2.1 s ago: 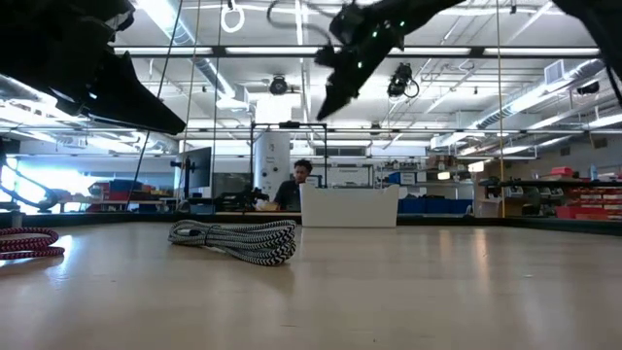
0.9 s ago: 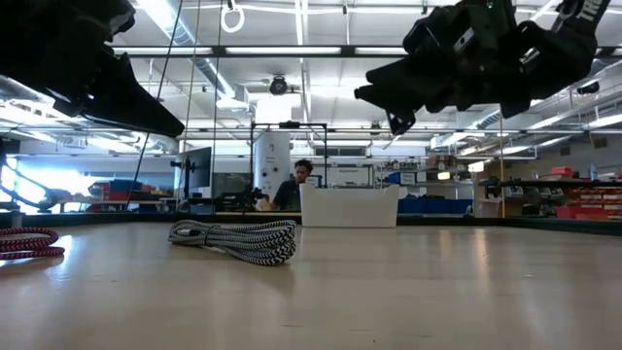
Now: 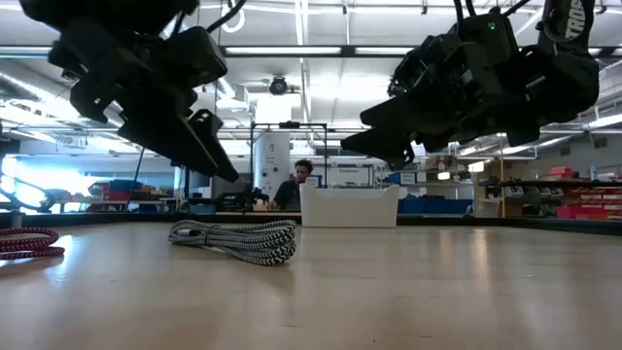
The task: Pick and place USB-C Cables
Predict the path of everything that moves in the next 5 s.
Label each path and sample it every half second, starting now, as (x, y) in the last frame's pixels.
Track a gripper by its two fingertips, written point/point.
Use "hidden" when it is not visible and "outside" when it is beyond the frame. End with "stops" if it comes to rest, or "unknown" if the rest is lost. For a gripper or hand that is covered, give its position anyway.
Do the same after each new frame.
black-and-white braided cable: (233, 241) (233, 241) (241, 239) (254, 235) (263, 234) (264, 233) (275, 233) (323, 210) (345, 97) (352, 163) (358, 189)
robot's left gripper: (230, 178)/(210, 173) (223, 212)/(179, 217) (208, 244)/(192, 247) (214, 240)/(208, 241) (226, 234)/(219, 234) (236, 211)/(221, 202) (195, 139)/(194, 140) (175, 118)/(179, 120) stops
robot's right gripper: (360, 120)/(343, 145) (361, 128)/(344, 151) (364, 139)/(347, 161) (359, 147)/(345, 167) (357, 177)/(342, 185) (331, 189)/(320, 194) (311, 263)/(309, 257) (382, 225)/(380, 224) (366, 105)/(366, 105) (366, 168)/(366, 167) (362, 194)/(362, 193)

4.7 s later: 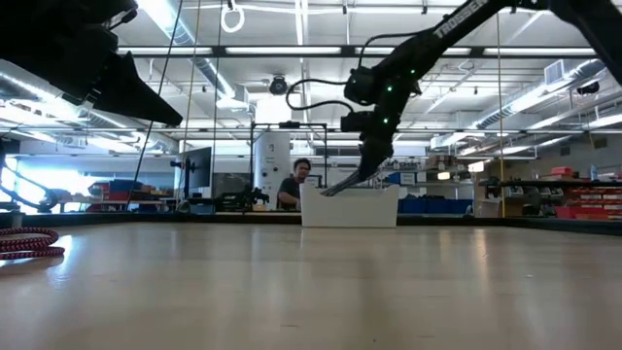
black-and-white braided cable: (352, 181) (363, 194) hidden hidden hidden hidden hidden hidden hidden hidden hidden
red braided cable: (26, 243) (26, 243) (26, 243) (26, 243) hidden hidden hidden (6, 245) stops
robot's left gripper: (177, 118)/(181, 119) (177, 118)/(181, 119) (177, 118)/(182, 118) (176, 121)/(181, 121) (179, 118)/(183, 117) (160, 101)/(166, 98) (145, 105)/(151, 101) (144, 106)/(150, 103) (145, 105)/(151, 102) (145, 106)/(151, 102) (135, 97)/(136, 87)
robot's right gripper: (360, 181)/(359, 180) (367, 199)/(366, 197) (366, 184)/(367, 178) (331, 156)/(328, 158) (266, 116)/(257, 126) (92, 220)/(92, 225) outside/(28, 235) outside/(18, 198) outside/(23, 230) (28, 245)/(30, 245) (237, 193)/(237, 193)

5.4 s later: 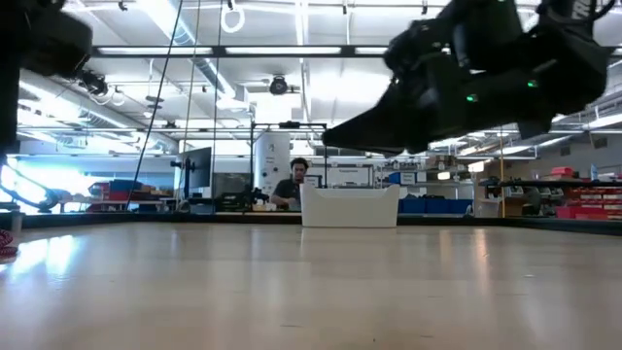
red braided cable: (5, 245) (8, 251) (70, 212) (156, 98) (212, 47) (286, 62) (360, 87) (341, 123) hidden hidden hidden
robot's left gripper: outside/(7, 144) outside (148, 173)/(149, 172) (227, 39)/(228, 37) outside outside (236, 93)/(243, 67) (194, 187)/(203, 180) (194, 189)/(203, 180) (194, 188)/(203, 180) (188, 186)/(195, 177)
robot's right gripper: (321, 140)/(321, 140) (355, 83)/(355, 83) (368, 69)/(366, 70) (364, 56)/(350, 77) (250, 13)/(244, 64) (243, 52)/(244, 60) (360, 124)/(360, 124) (344, 135)/(344, 134) (359, 190)/(359, 188) (363, 197)/(363, 192) (352, 154)/(354, 148)

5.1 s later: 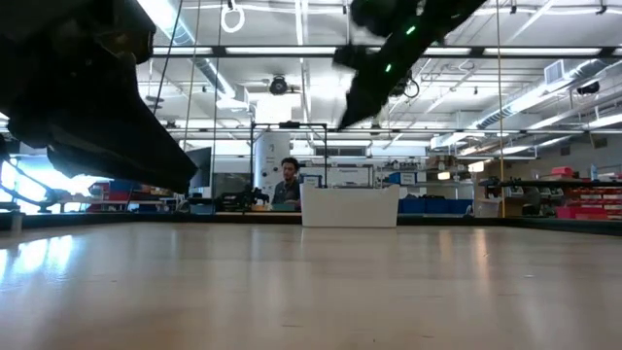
dark grey cable: hidden hidden hidden hidden hidden hidden hidden hidden (25, 205) (133, 90) (334, 137)
robot's left gripper: (185, 185)/(192, 175) outside outside outside outside outside outside outside outside (182, 75)/(184, 73) (352, 131)/(353, 131)
robot's right gripper: (339, 136)/(342, 132) (435, 1)/(430, 6) (444, 41)/(440, 45) (413, 84)/(409, 87) (399, 92)/(395, 95) (399, 94)/(395, 97) (399, 95)/(395, 97) (399, 95)/(395, 97) (399, 95)/(395, 98) (398, 89)/(394, 92) (426, 78)/(423, 79)

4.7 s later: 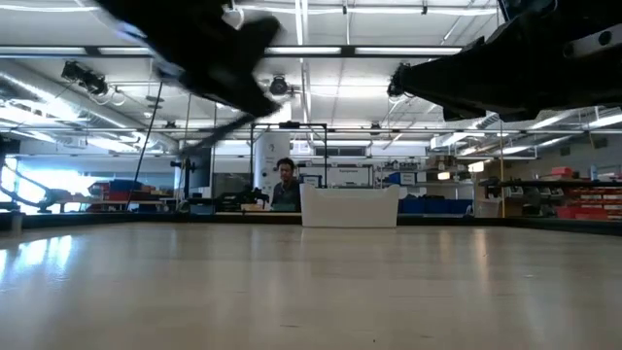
dark grey cable: (234, 124) (341, 131) (350, 135) (351, 168) (352, 183) (350, 189) hidden hidden hidden hidden hidden
robot's left gripper: (260, 110)/(263, 110) (348, 127)/(349, 127) (367, 141)/(368, 141) (360, 179)/(360, 180) (361, 177)/(361, 179) (343, 153)/(346, 159) (278, 56)/(278, 56) (191, 60)/(191, 60) (185, 59)/(185, 59) (169, 48)/(169, 48) (166, 63)/(166, 63)
robot's right gripper: (398, 82)/(395, 85) (461, 67)/(458, 67) (531, 46)/(529, 47) (620, 31)/(617, 33) outside outside outside (564, 63)/(563, 63) (438, 54)/(438, 54) (455, 62)/(455, 62) (450, 87)/(450, 87)

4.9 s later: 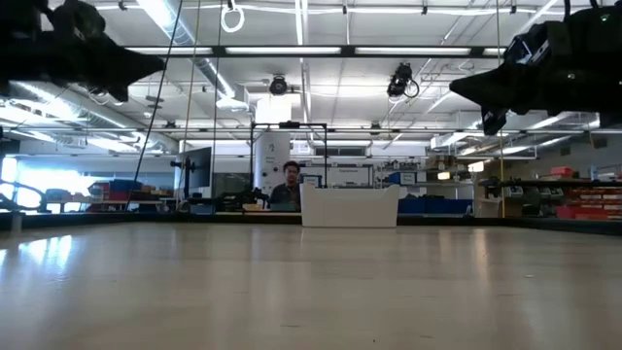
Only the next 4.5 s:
robot's left gripper: (162, 63)/(162, 63) (169, 65)/(169, 65) (166, 80)/(166, 79) (165, 86)/(165, 86) (162, 90)/(161, 89) (169, 100)/(169, 100) stops
robot's right gripper: (450, 88)/(450, 88) (448, 96)/(448, 96) (467, 68)/(467, 68) (477, 98)/(477, 98) (478, 111)/(478, 111) (483, 97)/(483, 97) stops

